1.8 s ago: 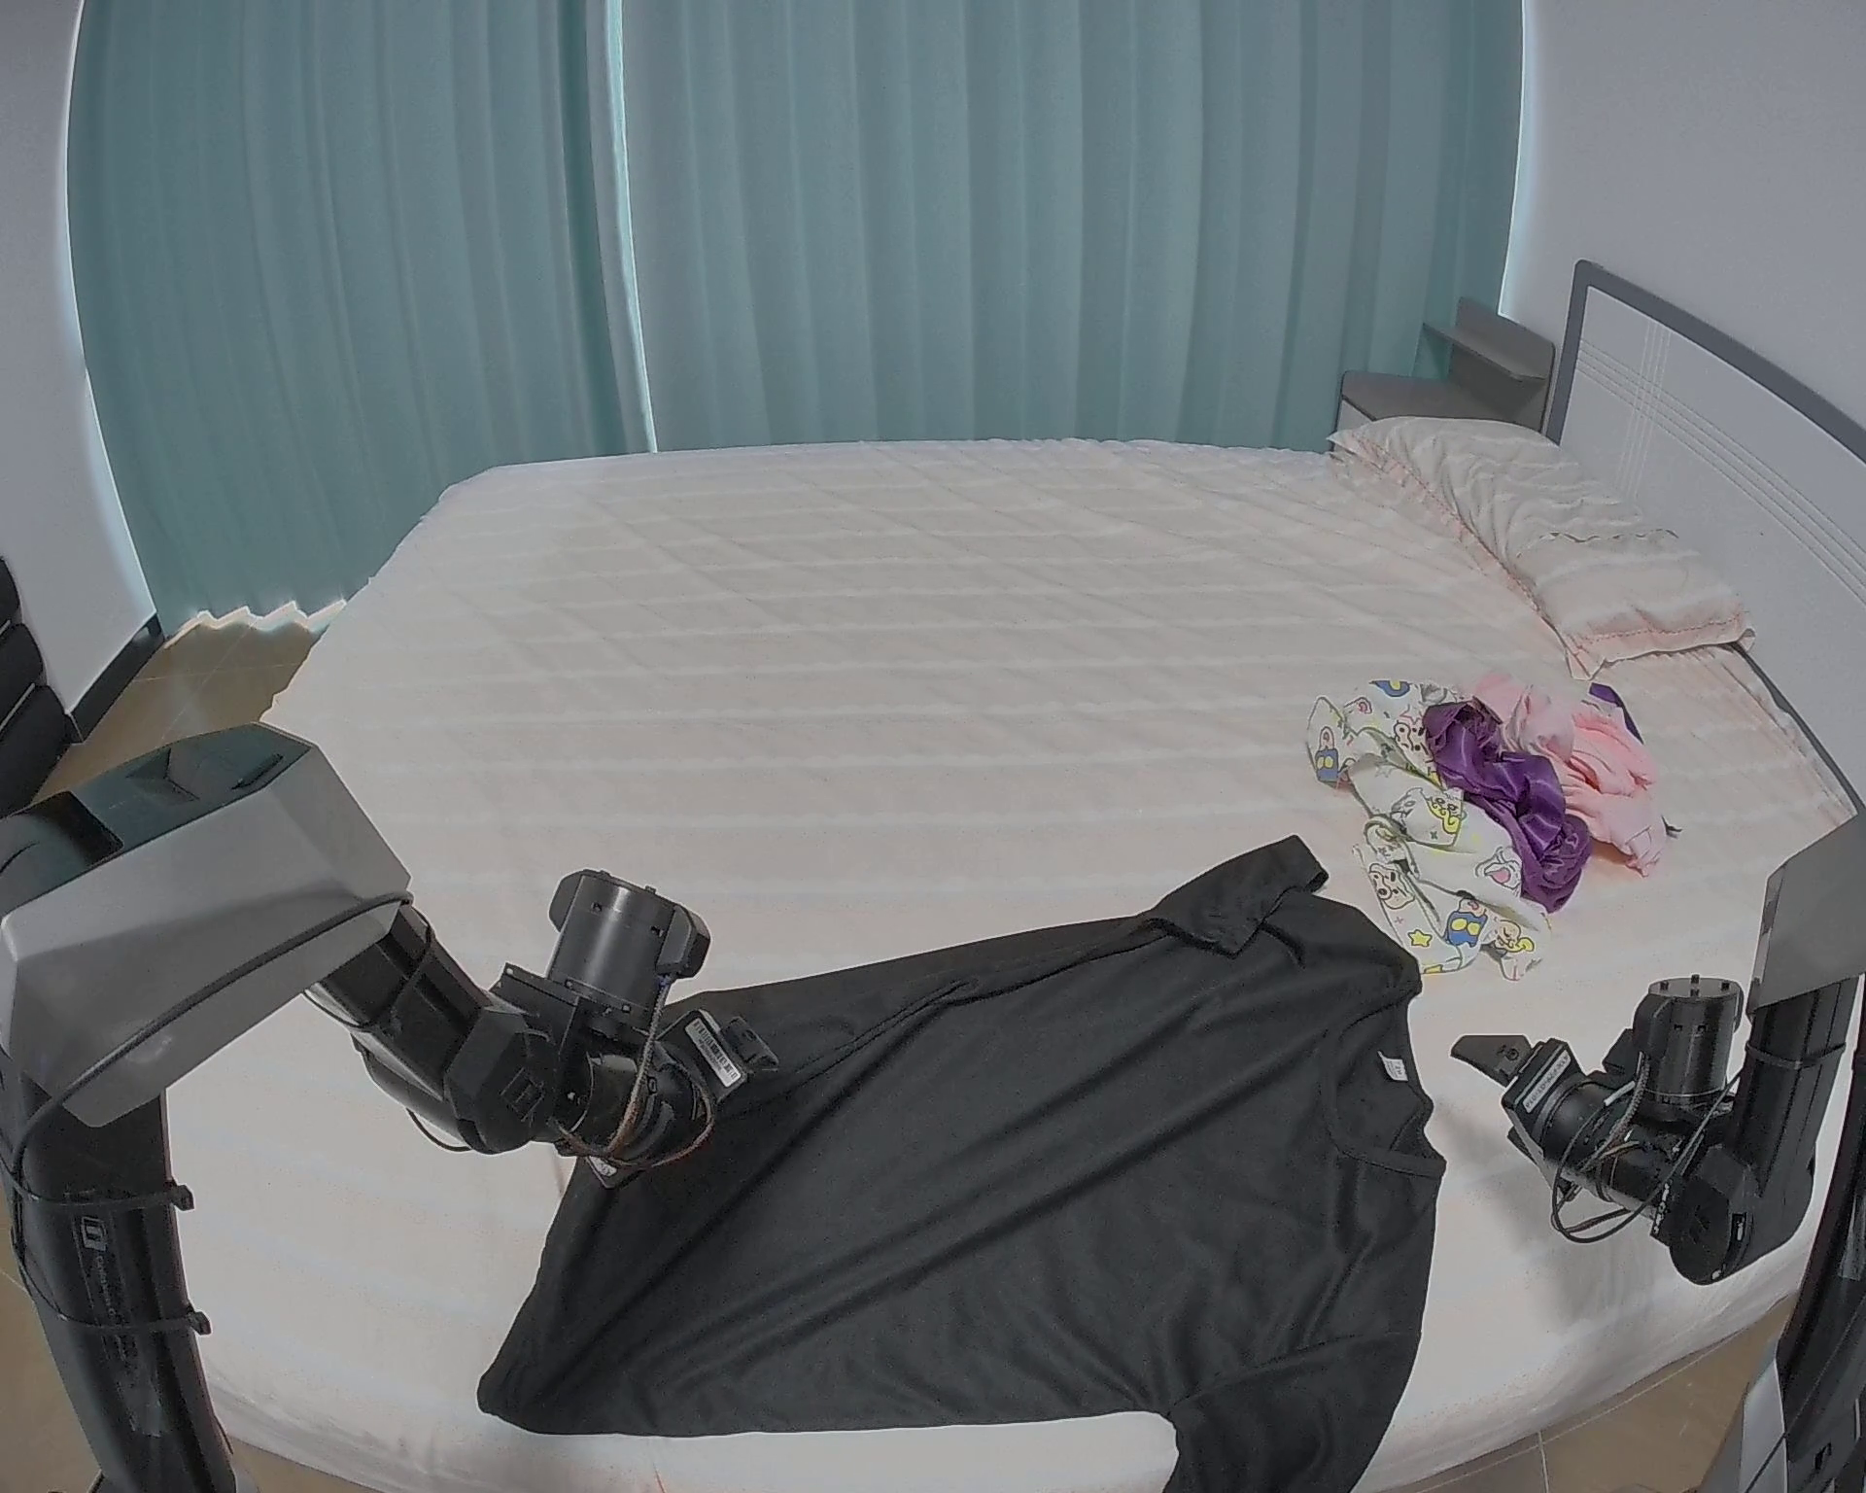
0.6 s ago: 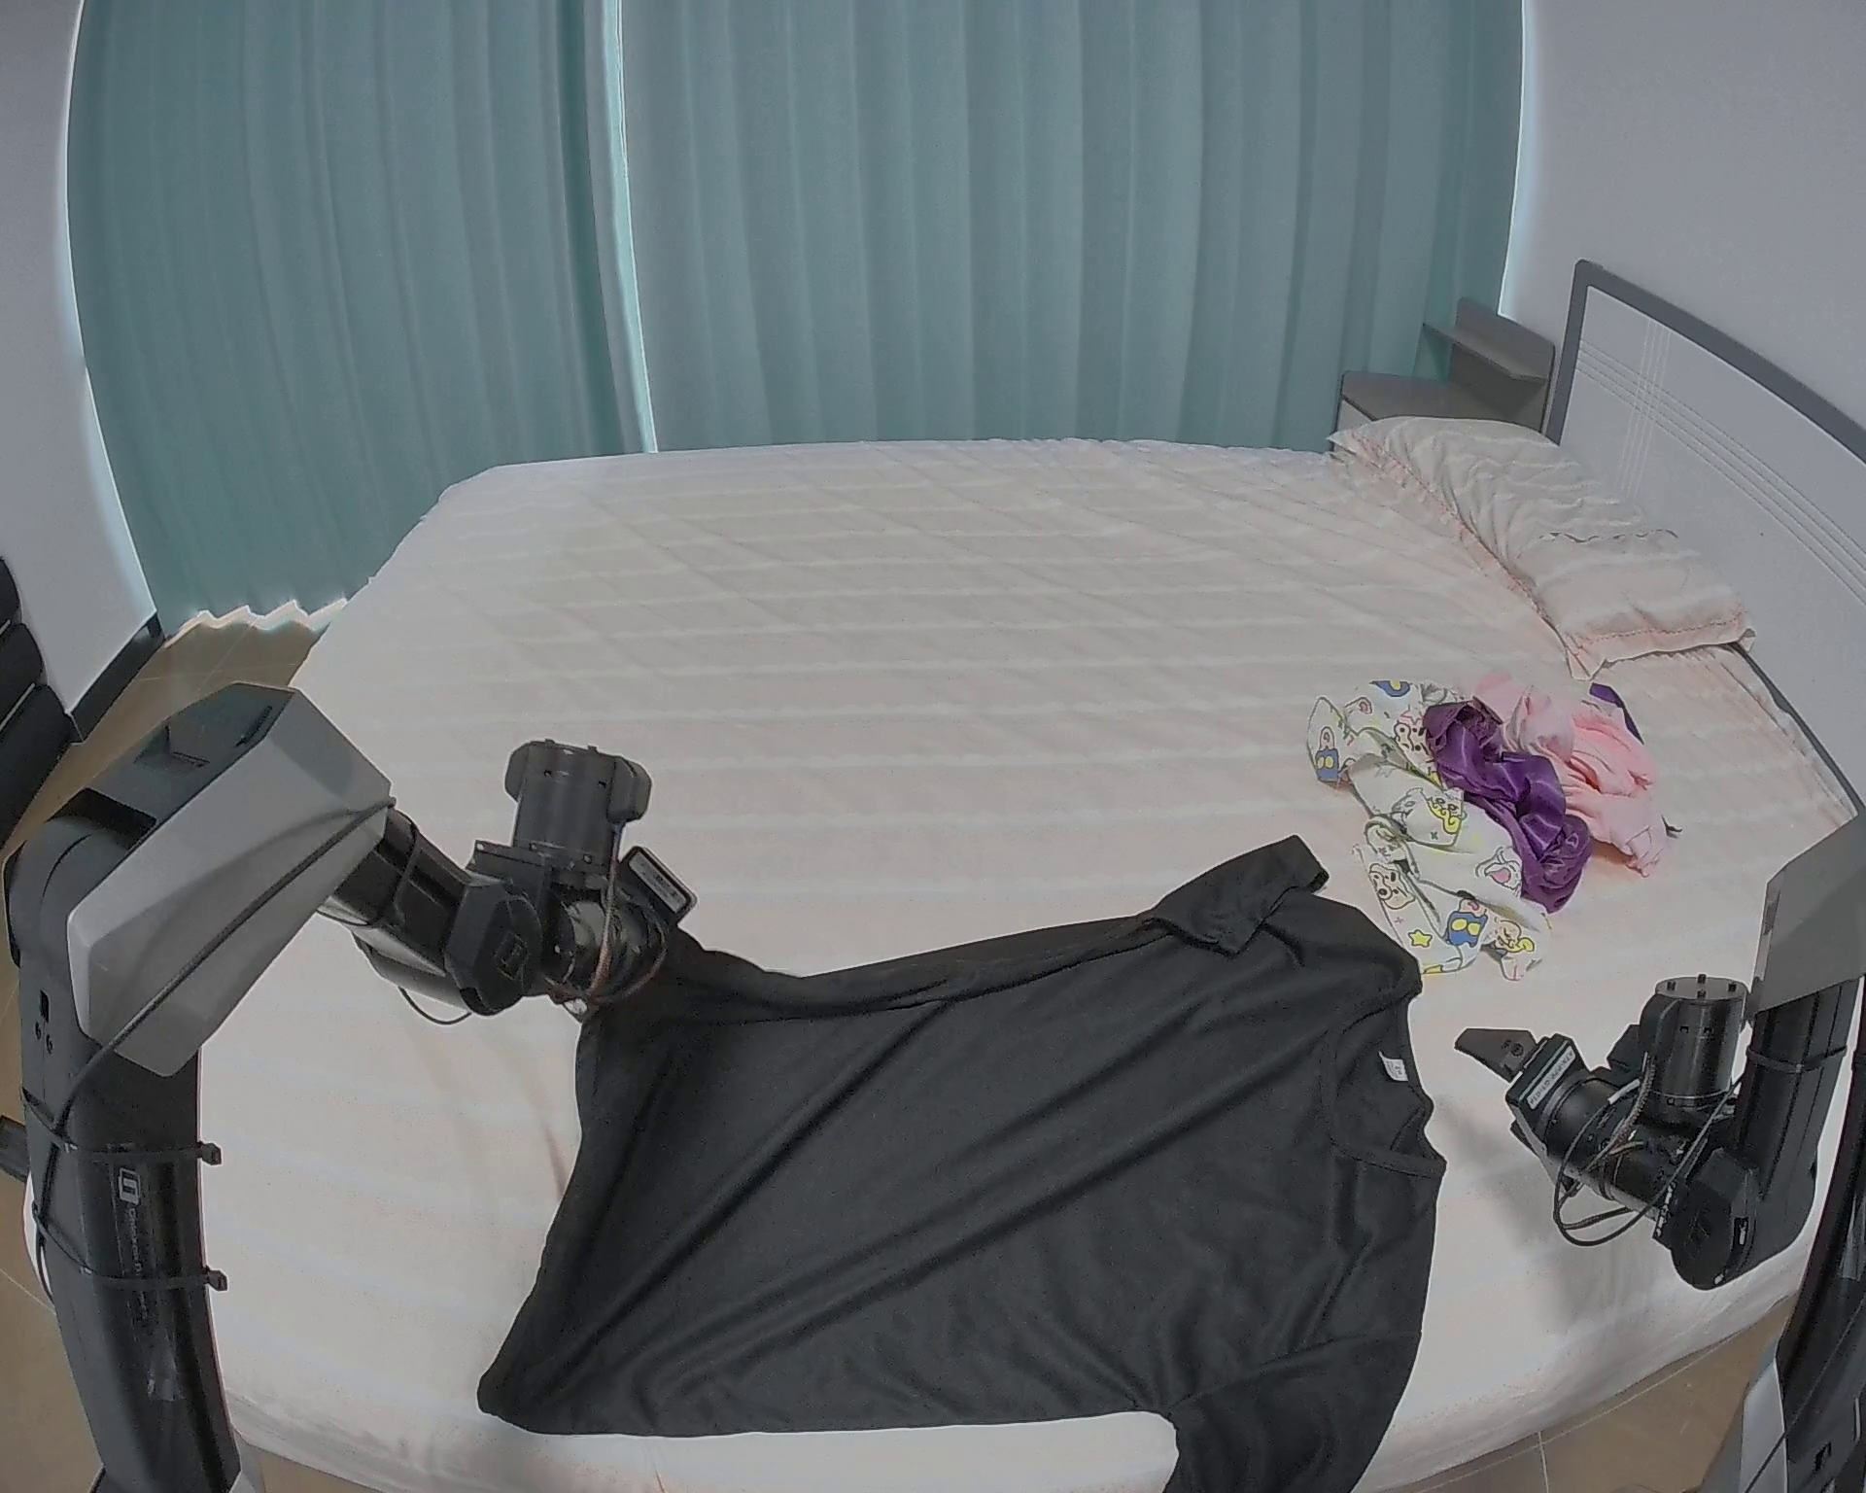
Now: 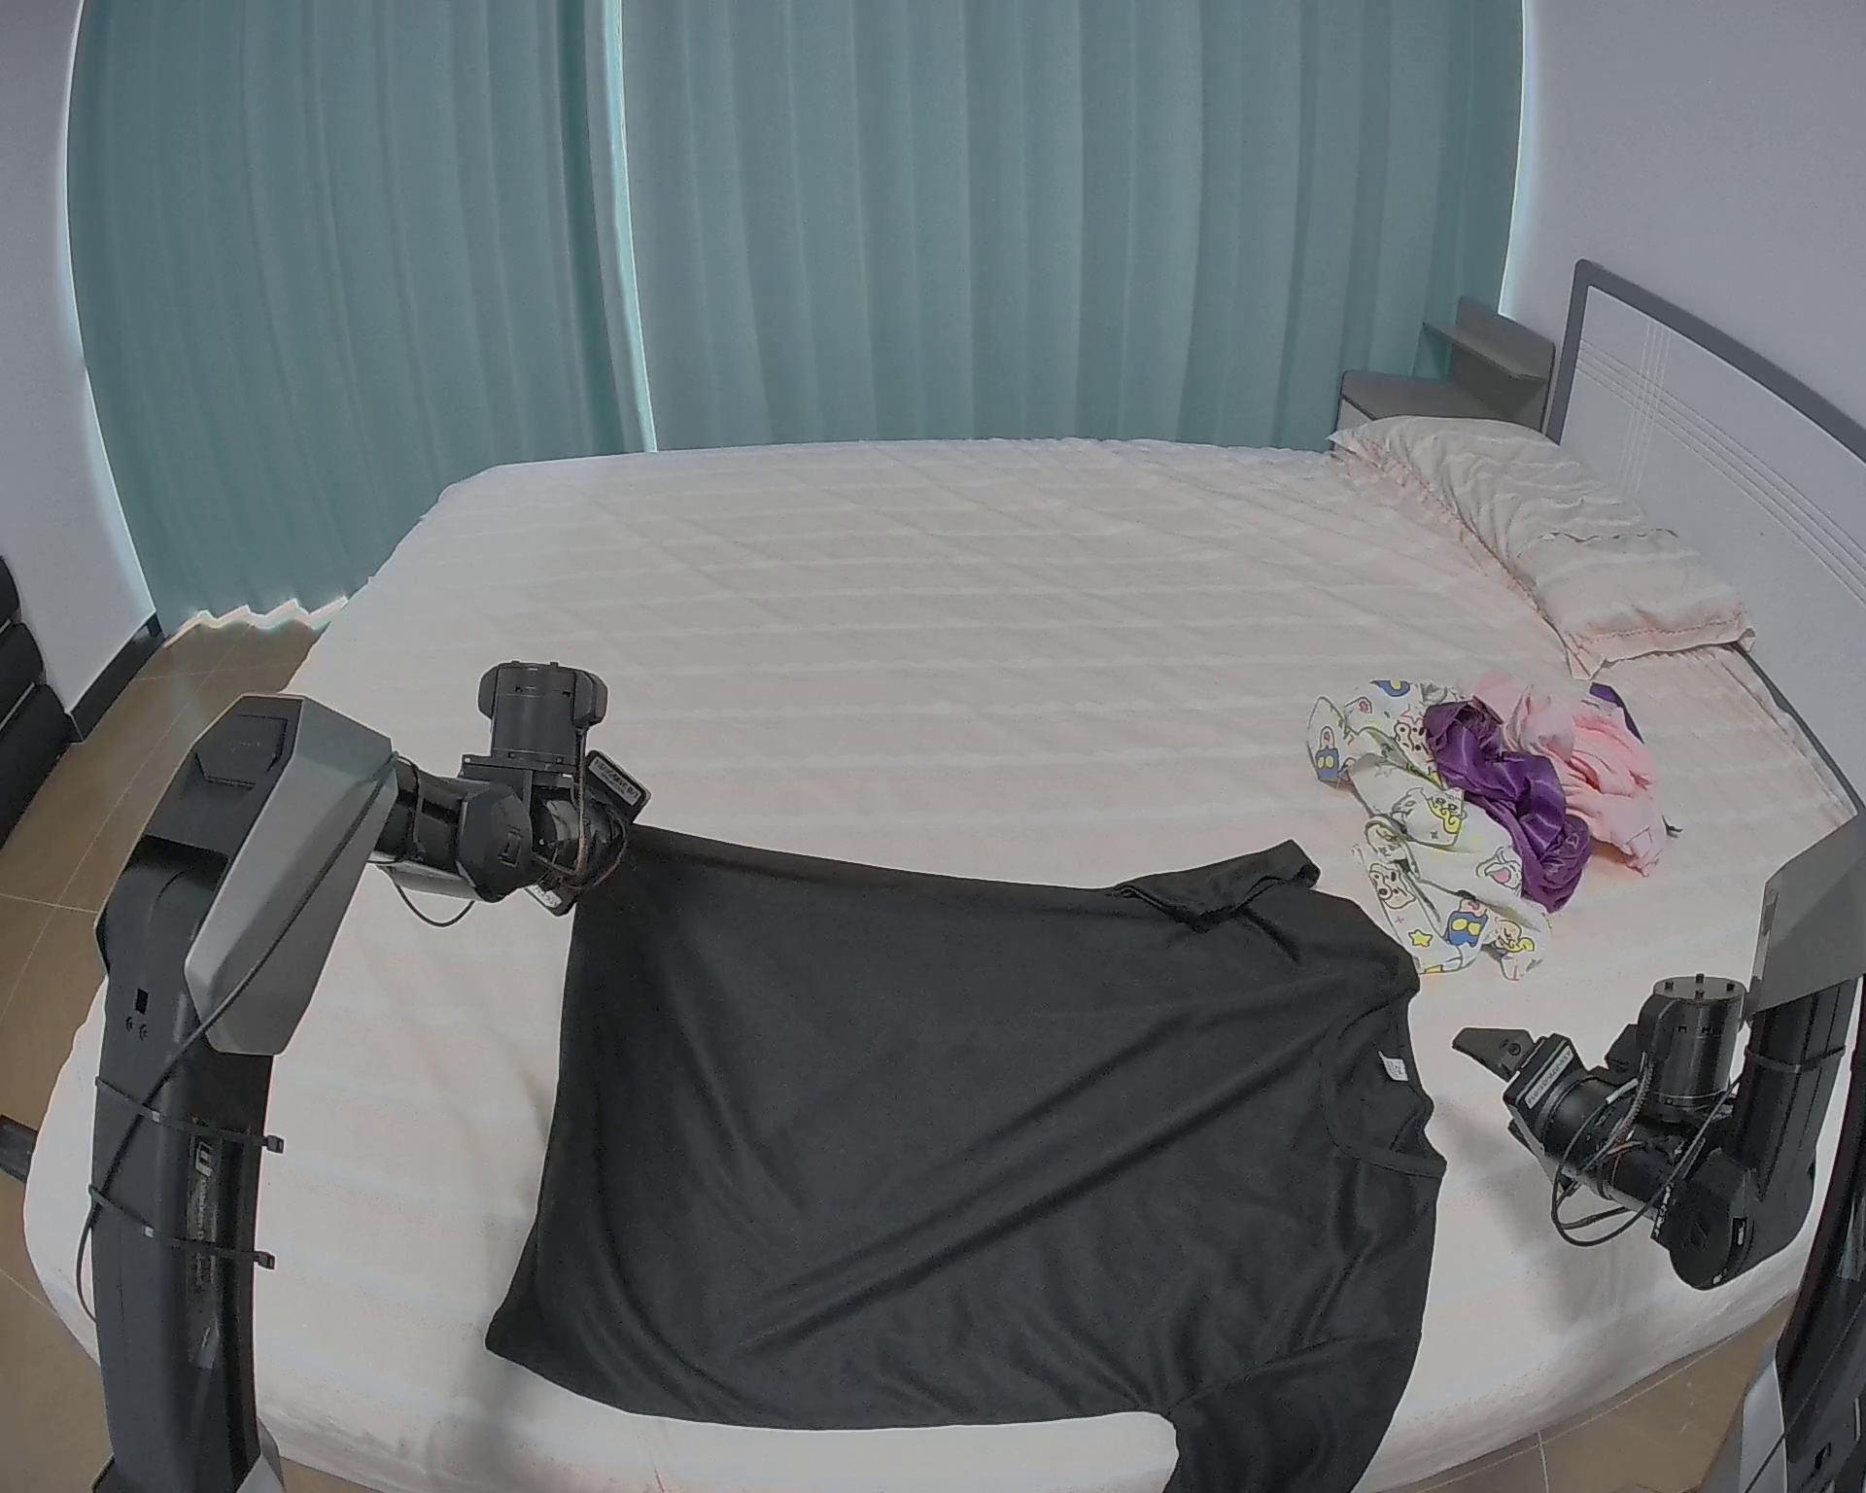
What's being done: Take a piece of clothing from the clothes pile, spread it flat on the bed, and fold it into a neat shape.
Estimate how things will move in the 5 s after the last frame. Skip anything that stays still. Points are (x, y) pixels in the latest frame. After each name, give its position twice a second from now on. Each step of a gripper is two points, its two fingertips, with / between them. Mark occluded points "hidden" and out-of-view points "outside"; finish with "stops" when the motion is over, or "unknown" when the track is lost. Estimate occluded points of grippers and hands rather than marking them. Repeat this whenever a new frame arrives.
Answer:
black T-shirt: (994, 1152) (981, 1150) (977, 1152) (977, 1152) (977, 1152) (977, 1138) (972, 1081) (969, 1035) stops
robot's left gripper: (606, 835)/(609, 830) (562, 857)/(566, 852) (528, 914)/(579, 838) (498, 971)/(559, 874) (405, 1121)/(476, 1027) (377, 1232)/(451, 1147) (391, 1275)/(466, 1190) (459, 1237)/(546, 1155) (512, 1225)/(602, 1162) (545, 1256)/(551, 1253) (511, 1251)/(517, 1248)
robot's right gripper: (1463, 1037)/(1514, 1121) (1456, 1039)/(1508, 1121) (1453, 1039)/(1506, 1122) (1453, 1041)/(1506, 1124) (1446, 1047)/(1500, 1129) (1442, 1053)/(1497, 1134) (1434, 1062)/(1491, 1142) (1431, 1064)/(1489, 1143) (1428, 1066)/(1486, 1145) (1372, 1144)/(1444, 1208) (1293, 1213)/(1381, 1252)

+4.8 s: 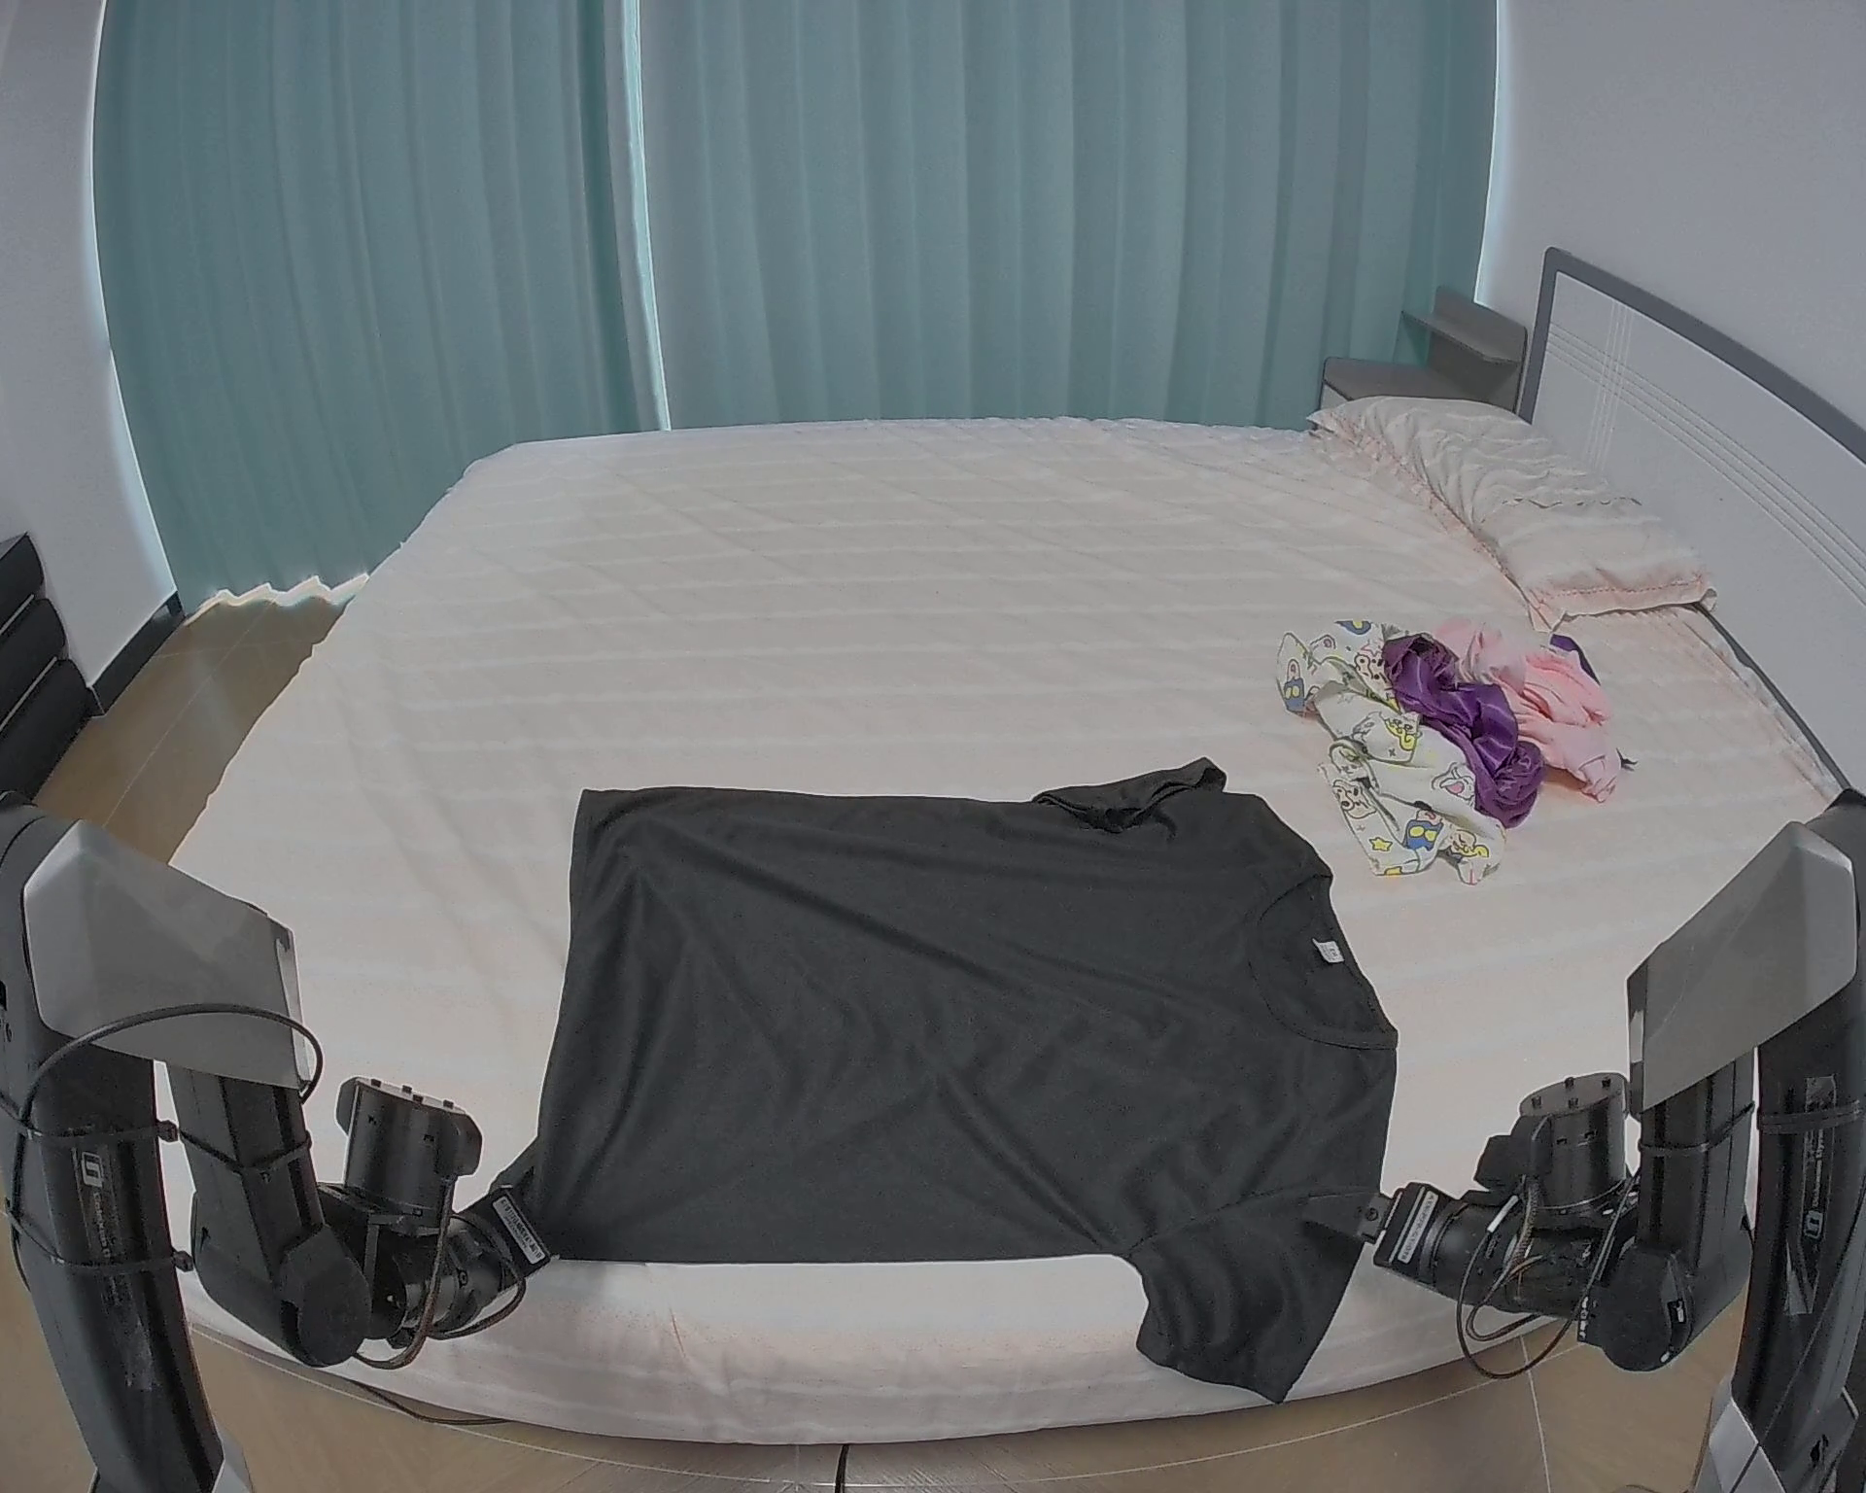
black T-shirt: (965, 1035) (963, 1038) (966, 1041) (980, 1041) (980, 1041) (980, 1041) (981, 1043) (985, 1053) (985, 1053) (985, 1063) (989, 1109)
robot's left gripper: (516, 1250)/(522, 1247) (516, 1257)/(521, 1254) (512, 1279)/(518, 1276) (516, 1284)/(522, 1282) (490, 1272)/(587, 1212) (538, 1244)/(620, 1187) (553, 1271)/(559, 1268) (536, 1306)/(542, 1303) (497, 1316)/(589, 1278) (460, 1234)/(556, 1170) (460, 1218)/(553, 1151)
robot's right gripper: (1316, 1205)/(1402, 1248) (1304, 1223)/(1341, 1239) (1380, 1243)/(1385, 1244) (1403, 1239)/(1408, 1240) (1400, 1242)/(1405, 1243) (1399, 1235)/(1404, 1236) (1399, 1255)/(1404, 1256) (1402, 1274)/(1407, 1275) (1359, 1249)/(1452, 1257) (1414, 1104)/(1488, 1149) (1373, 1040)/(1445, 1088)

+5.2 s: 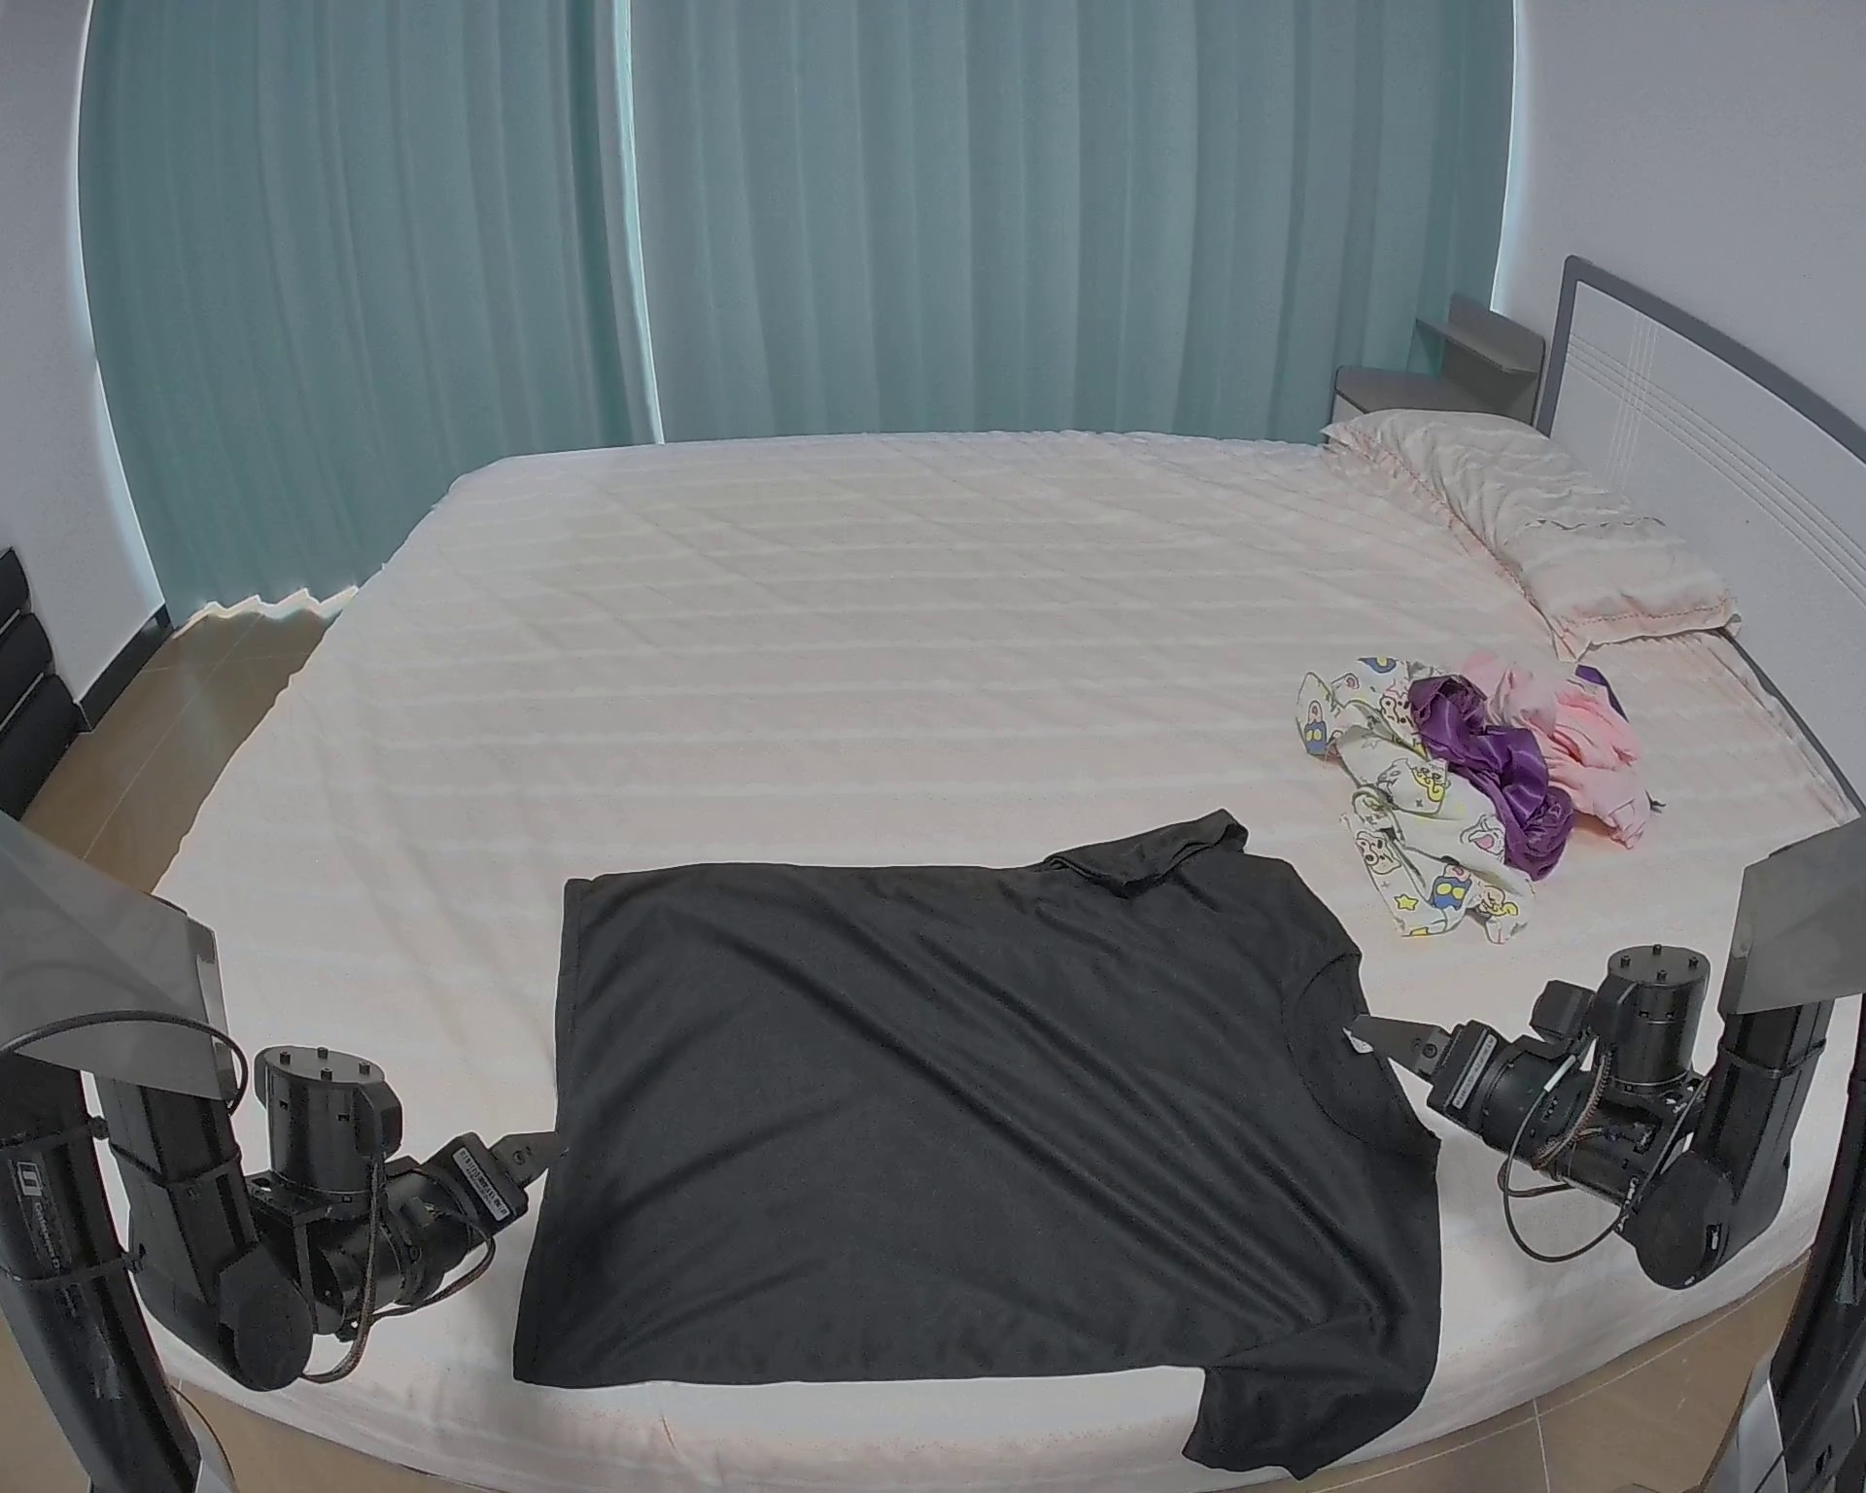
black T-shirt: (991, 1134) (1027, 1139) (1046, 1168) (1053, 1199) stops
robot's right gripper: (1359, 1023)/(1430, 1072) (1327, 1011)/(1402, 1059) (1319, 943)/(1389, 1012) (1229, 852)/(1294, 940) (1171, 883)/(1242, 965) (1158, 842)/(1226, 922) (1192, 723)/(1243, 803) (1225, 769)/(1292, 831) (1240, 822)/(1316, 867) (1280, 856)/(1288, 860) (1306, 800)/(1310, 803)

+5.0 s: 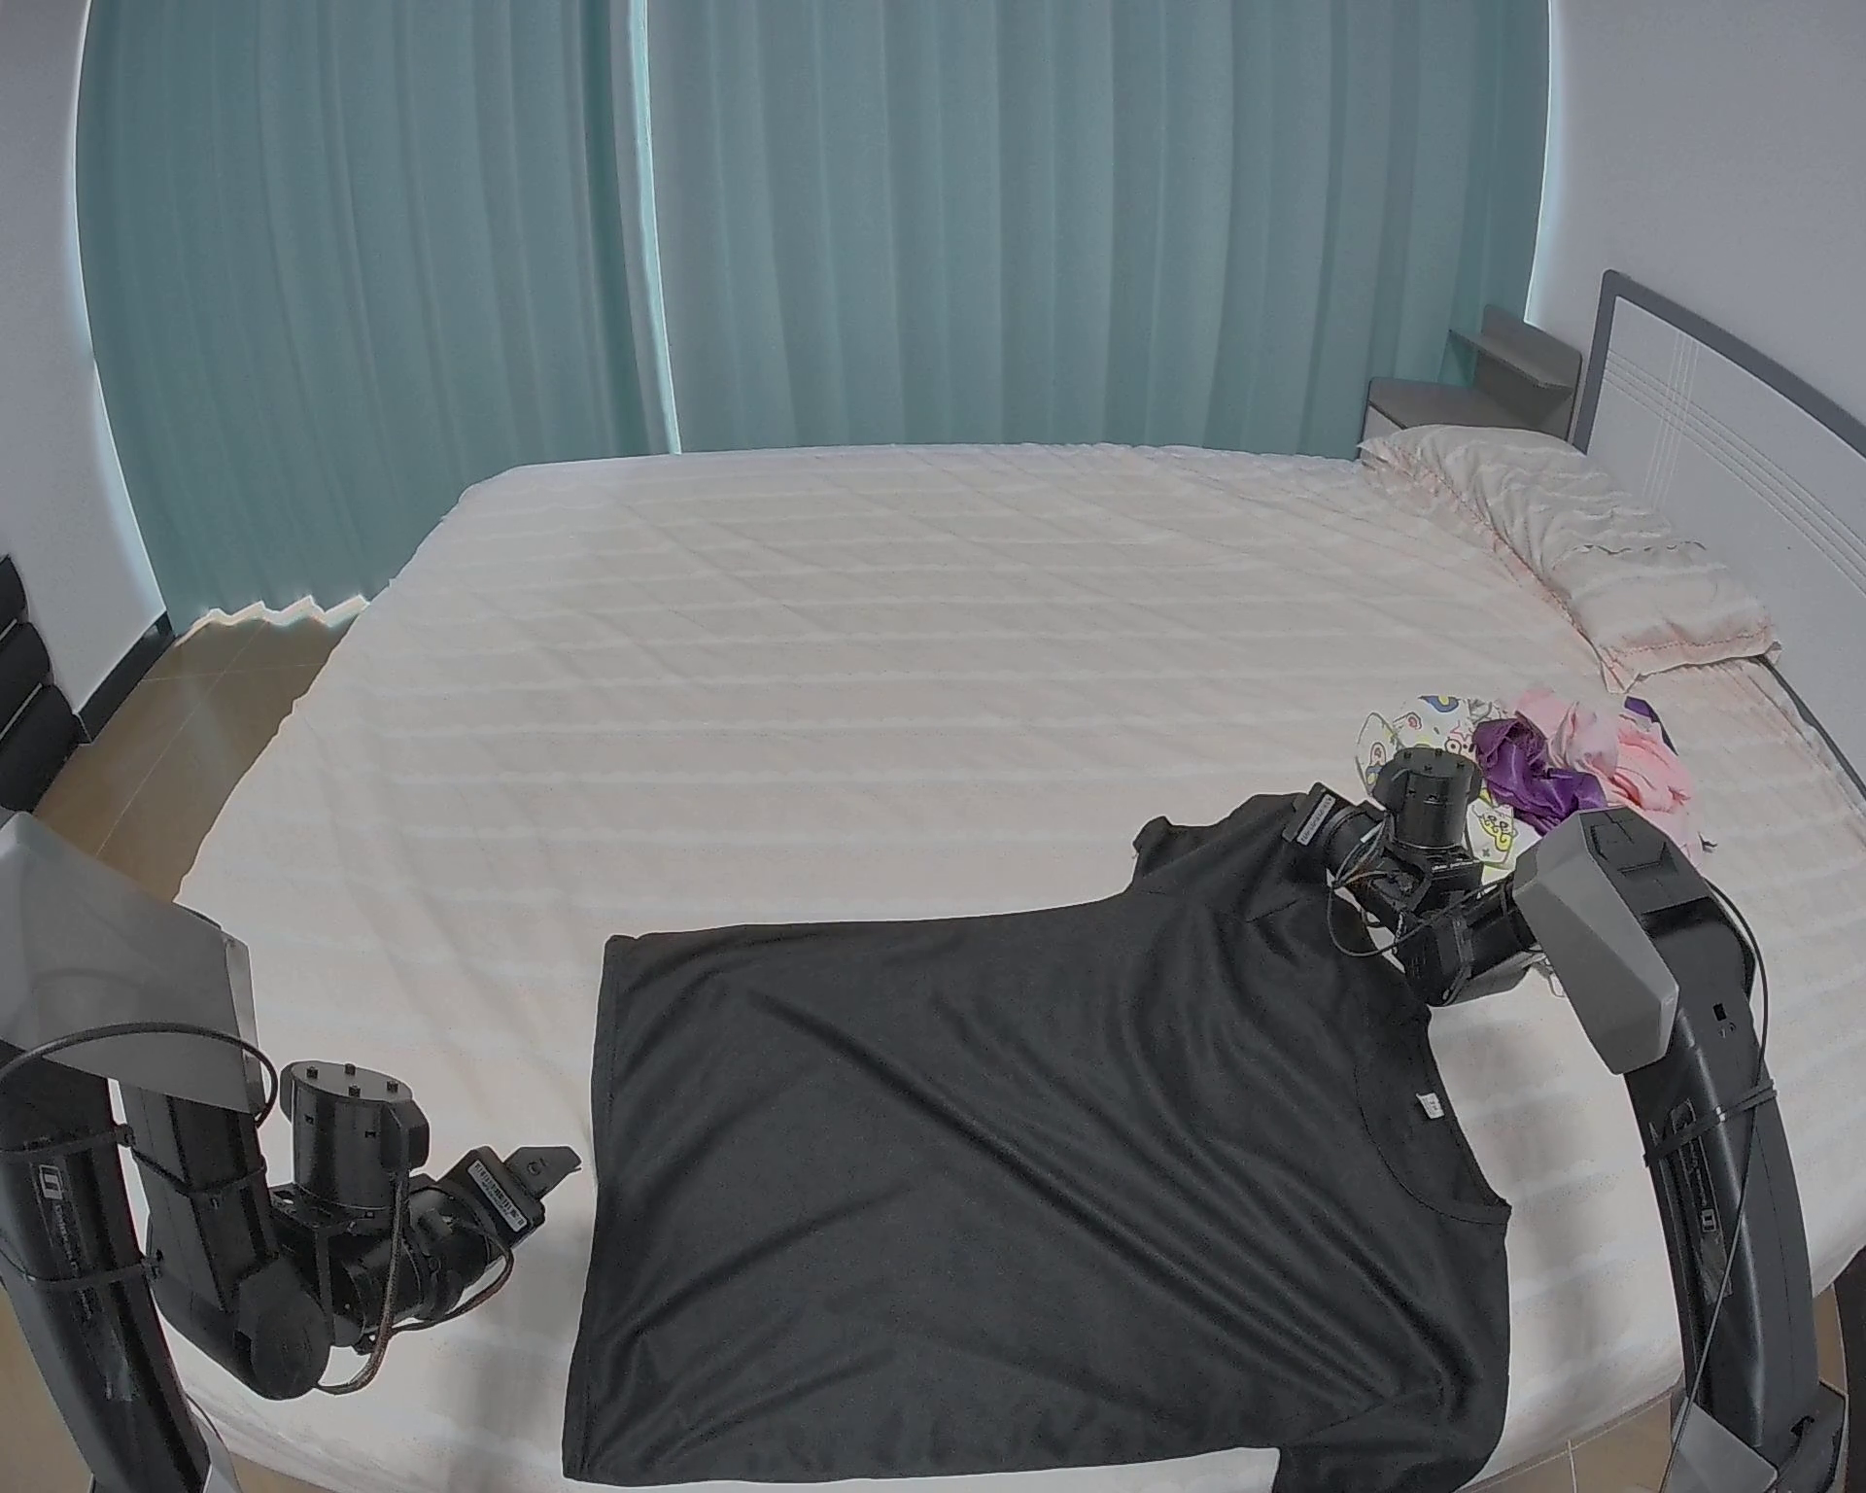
black T-shirt: (1061, 1190) (1064, 1187) (1064, 1187) (1064, 1163) (1061, 1076) (1055, 1038) (1055, 1038) (1055, 1038) (1050, 1038) (1050, 1036) (1047, 1014)
robot's left gripper: (483, 1236)/(571, 1160) (484, 1238)/(571, 1162) (484, 1238)/(571, 1162) (495, 1255)/(584, 1178) (525, 1285)/(618, 1211) (568, 1294)/(668, 1225) (587, 1285)/(690, 1218) (615, 1248)/(622, 1244) (572, 1228)/(578, 1223) (567, 1225)/(572, 1220) (561, 1206)/(566, 1200)
robot's right gripper: (1306, 800)/(1310, 803) (1311, 775)/(1316, 778) (1284, 803)/(1363, 847) (1329, 869)/(1410, 921) (1394, 990)/(1454, 1076) (1387, 1063)/(1439, 1154) (1379, 1071)/(1434, 1161) (1385, 1108)/(1454, 1181) (1402, 1143)/(1476, 1189) (1417, 1128)/(1445, 1148) (1427, 1041)/(1430, 1043)

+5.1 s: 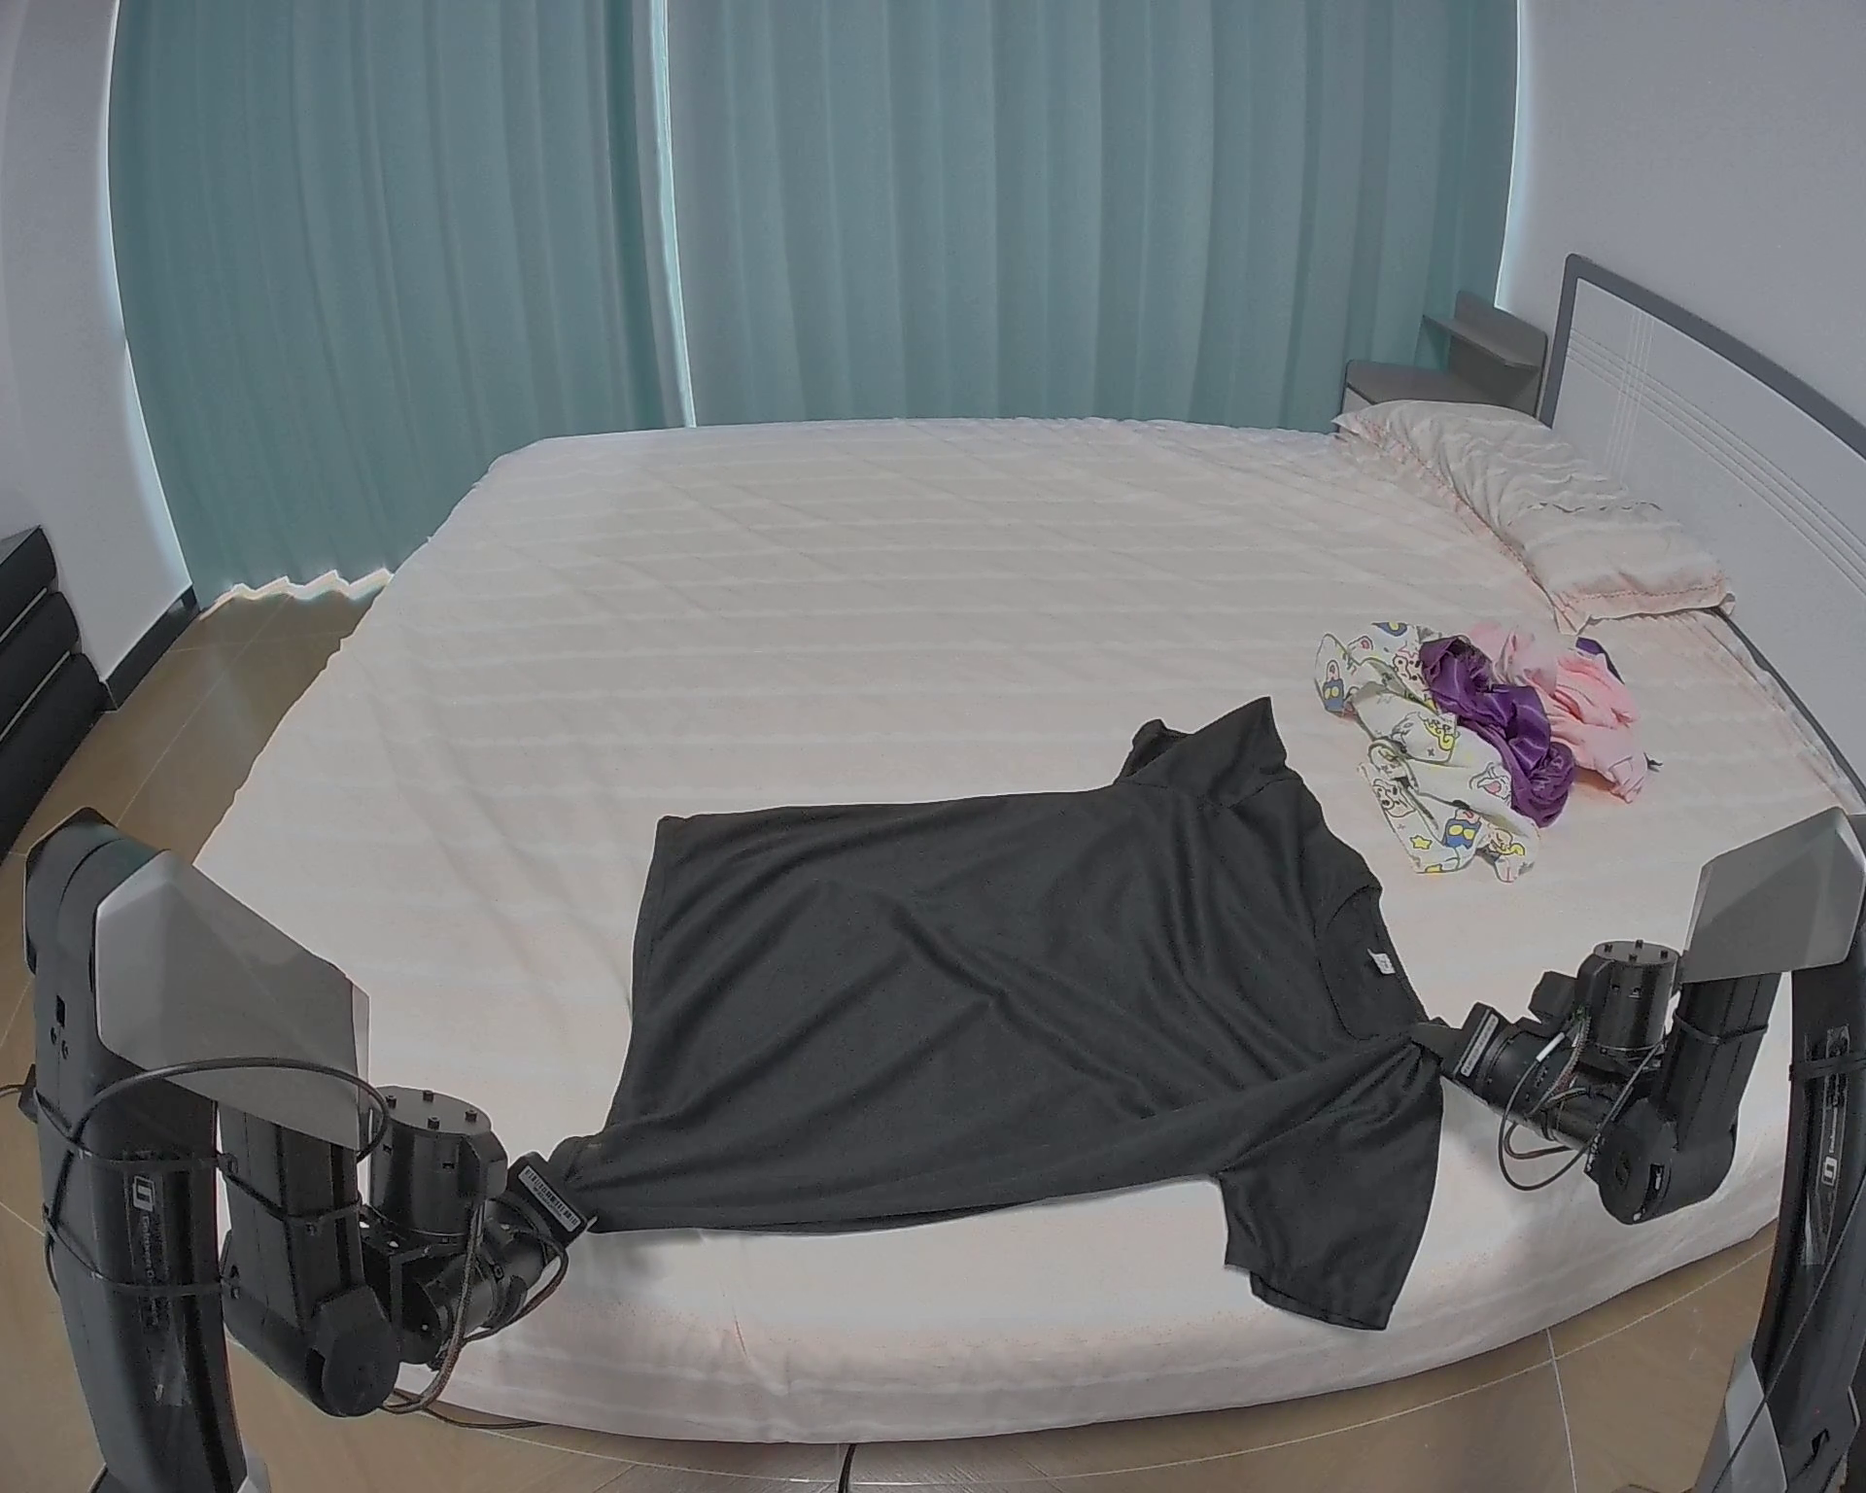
black T-shirt: (1047, 1009) (1047, 1009) (1047, 1009) (1047, 1009) (1047, 1009) (1047, 1009) (1049, 1031) (1052, 1051) (1053, 1074) (1046, 1105) (1043, 1092)
robot's left gripper: (562, 1202)/(567, 1196) (567, 1203)/(572, 1198) (567, 1205)/(573, 1200) (566, 1206)/(572, 1201) (567, 1206)/(572, 1201) (566, 1208)/(571, 1203) (556, 1220)/(562, 1215) (547, 1254)/(554, 1250) (563, 1304)/(570, 1301) (562, 1364)/(570, 1361) (573, 1337)/(581, 1335)
robot's right gripper: (1423, 1029)/(1426, 1031) (1402, 983)/(1466, 1032) (1423, 1097)/(1480, 1160) (1355, 1224)/(1432, 1268) (1320, 1266)/(1411, 1299) (1369, 1285)/(1374, 1286) (1433, 1300)/(1439, 1302) (1473, 1358)/(1479, 1359) (1489, 1385)/(1495, 1385) (1505, 1404)/(1511, 1404) (1511, 1346)/(1516, 1347)

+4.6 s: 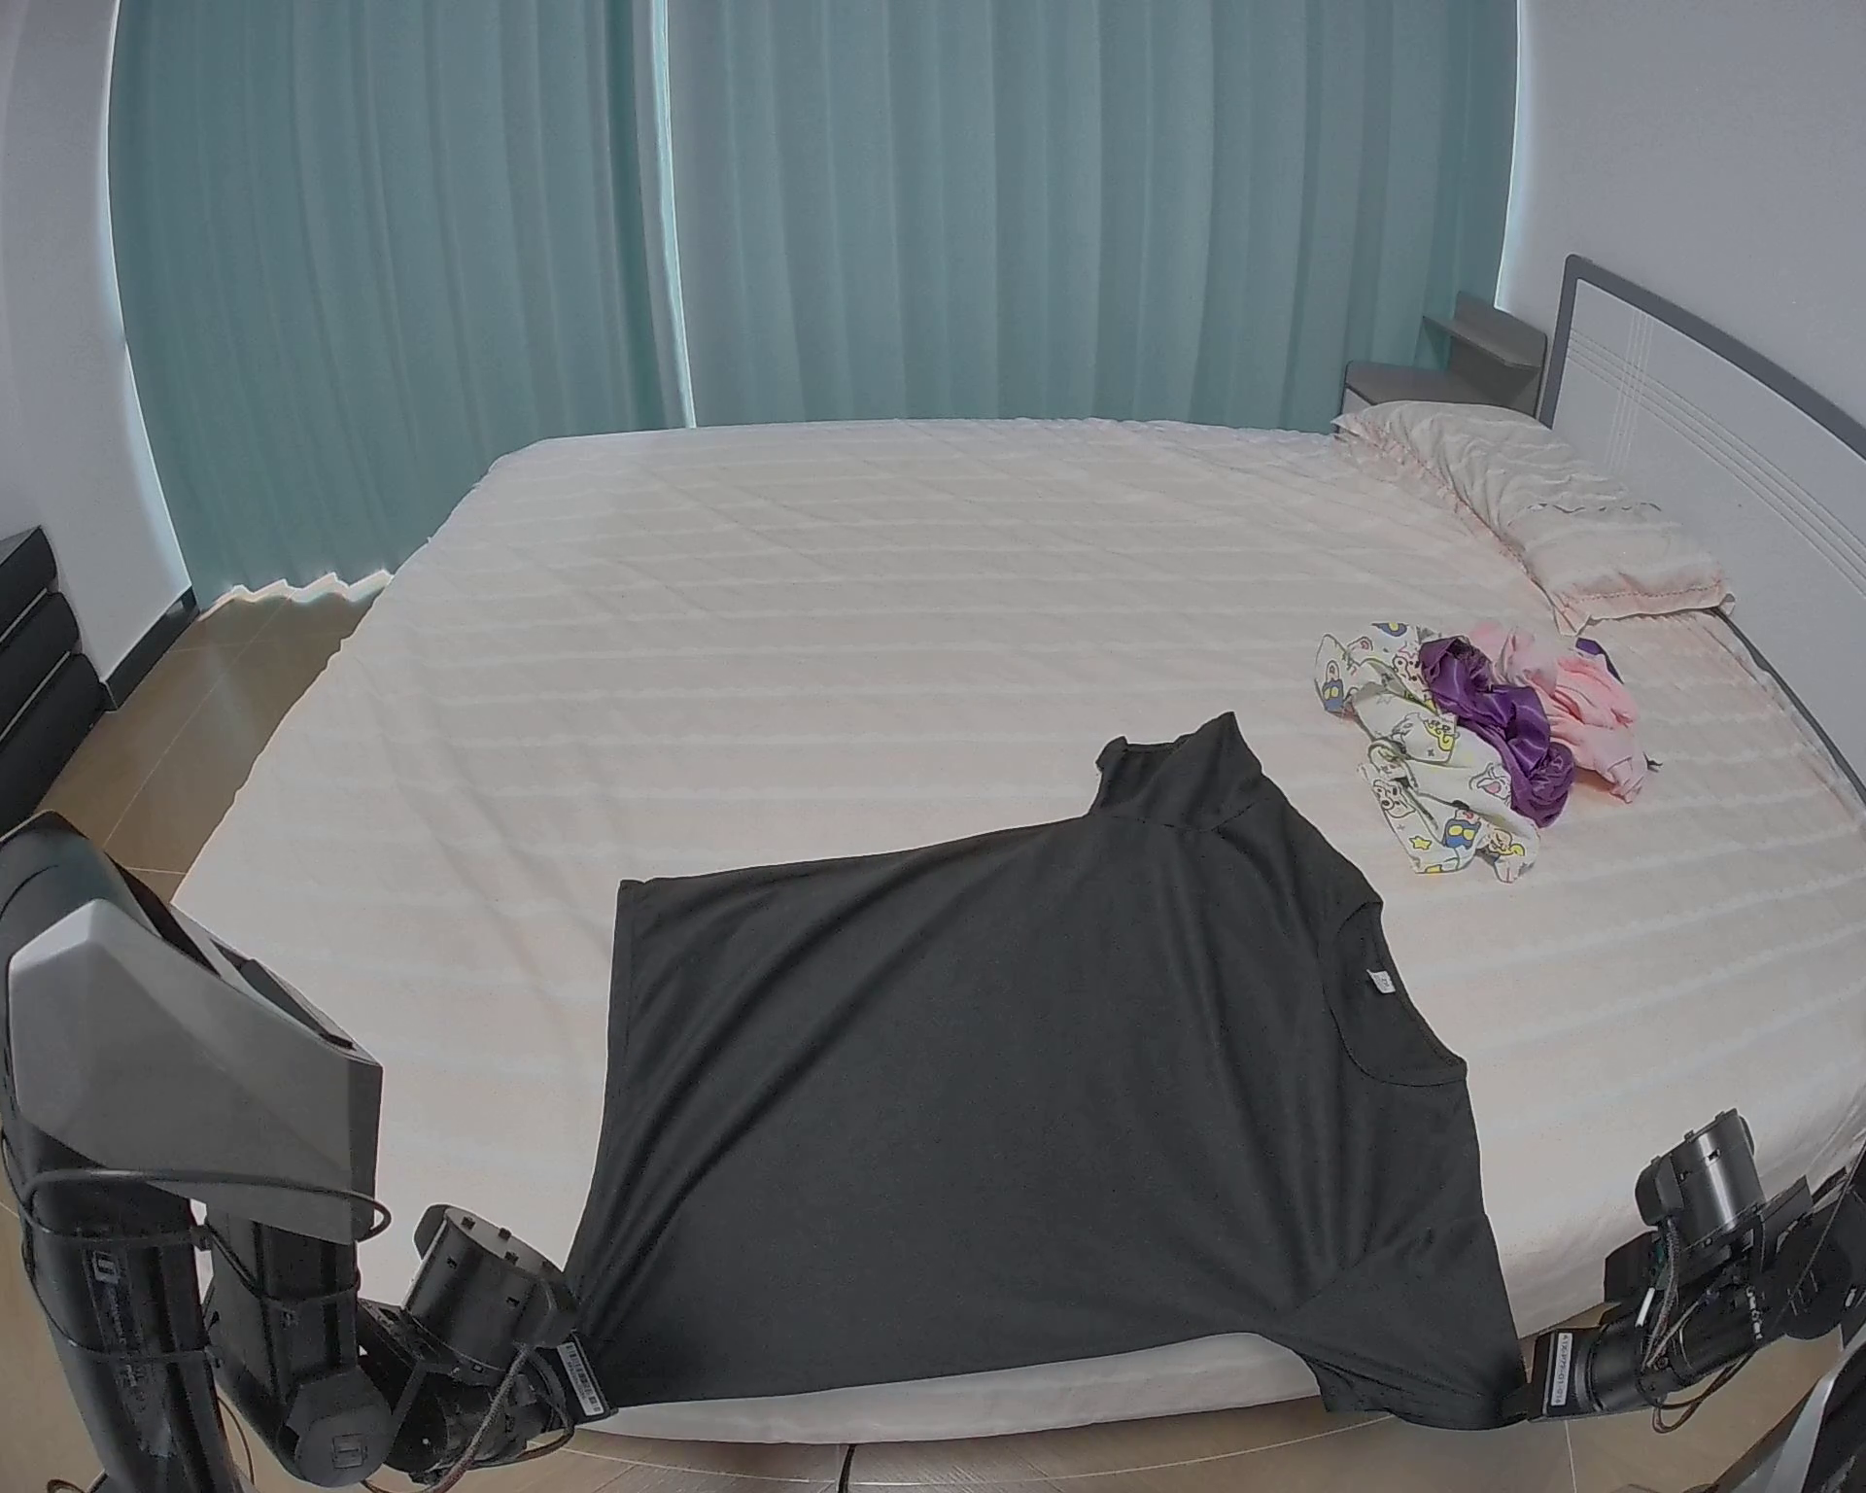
black T-shirt: (1044, 1111) (1042, 1088) (1041, 1064) (1041, 1042) (1040, 1024) (1038, 1011) stops
robot's left gripper: (561, 1379)/(569, 1377) (569, 1317)/(578, 1314) (565, 1244)/(573, 1240) (571, 1161)/(579, 1156) (570, 1097)/(578, 1092) (586, 1067)/(593, 1062) (588, 1059)/(594, 1054) (603, 1050)/(610, 1045) (587, 1069)/(641, 1029) (524, 1080)/(617, 998) (507, 1111)/(597, 1024)
robot's right gripper: (1509, 1403)/(1515, 1403) (1510, 1318)/(1515, 1318) (1523, 1160)/(1528, 1162) (1516, 1051)/(1522, 1053) (1485, 993)/(1490, 996) (1463, 951)/(1468, 953) (1429, 919)/(1434, 921) (1404, 905)/(1409, 907) (1405, 918)/(1410, 921) (1404, 931)/(1409, 934) (1411, 945)/(1416, 948)

